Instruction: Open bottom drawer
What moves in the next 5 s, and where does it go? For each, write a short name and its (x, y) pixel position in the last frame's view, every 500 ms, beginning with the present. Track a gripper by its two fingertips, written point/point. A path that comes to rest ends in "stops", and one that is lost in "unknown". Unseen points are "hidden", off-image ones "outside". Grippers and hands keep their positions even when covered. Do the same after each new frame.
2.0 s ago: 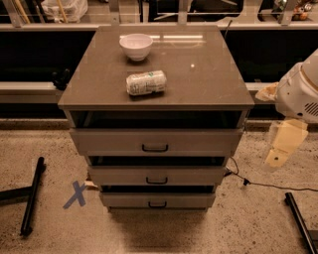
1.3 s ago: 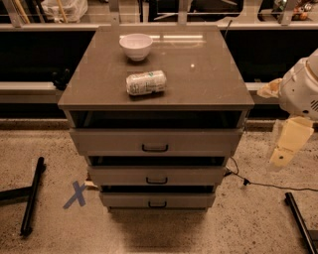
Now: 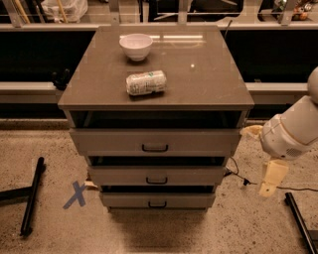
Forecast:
robot gripper with yellow fingers: (241, 132)/(264, 196) (232, 154)/(252, 215) (226, 164)/(244, 222) (220, 170)/(236, 227) (207, 180)/(218, 233) (197, 190)/(208, 238) (196, 191)/(206, 239) (196, 194)/(205, 237) (194, 195)/(203, 236) (192, 194)/(202, 234) (191, 192)/(200, 232)

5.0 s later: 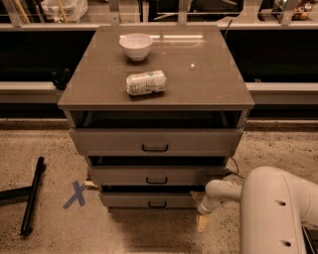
grey drawer with black handle: (158, 197) (158, 197) (158, 197) (157, 199) (157, 202) (157, 206) (157, 207) (157, 208) (157, 208) (157, 216) (157, 219)
robot gripper with yellow fingers: (191, 192)/(200, 232) (189, 189)/(196, 228) (188, 189)/(194, 225) (187, 192)/(191, 220) (187, 199)/(188, 213) (188, 199)/(195, 230) (189, 196)/(198, 238) (189, 204)/(195, 239) (188, 212)/(192, 240) (189, 225)/(191, 241) (189, 231)/(192, 245)

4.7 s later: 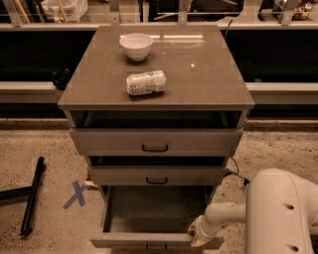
robot gripper with yellow fingers: (189, 230)/(192, 245) (190, 231)/(192, 245) (191, 229)/(194, 246) (192, 226)/(196, 246) (196, 214)/(202, 249) (204, 199)/(211, 248) (221, 189)/(223, 238) (235, 182)/(233, 231) (240, 176)/(238, 226) (251, 161)/(245, 211) (267, 141)/(256, 191)

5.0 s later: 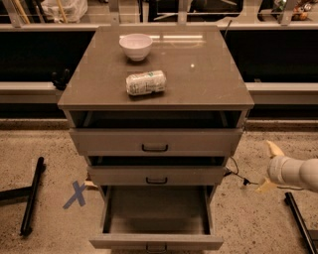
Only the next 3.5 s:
robot gripper with yellow fingers: (267, 141)/(256, 191) (268, 128)/(257, 181) (269, 116)/(257, 170) (268, 106)/(253, 161) (266, 89)/(250, 147) (253, 78)/(237, 140) (245, 67)/(229, 132) (239, 54)/(225, 123)

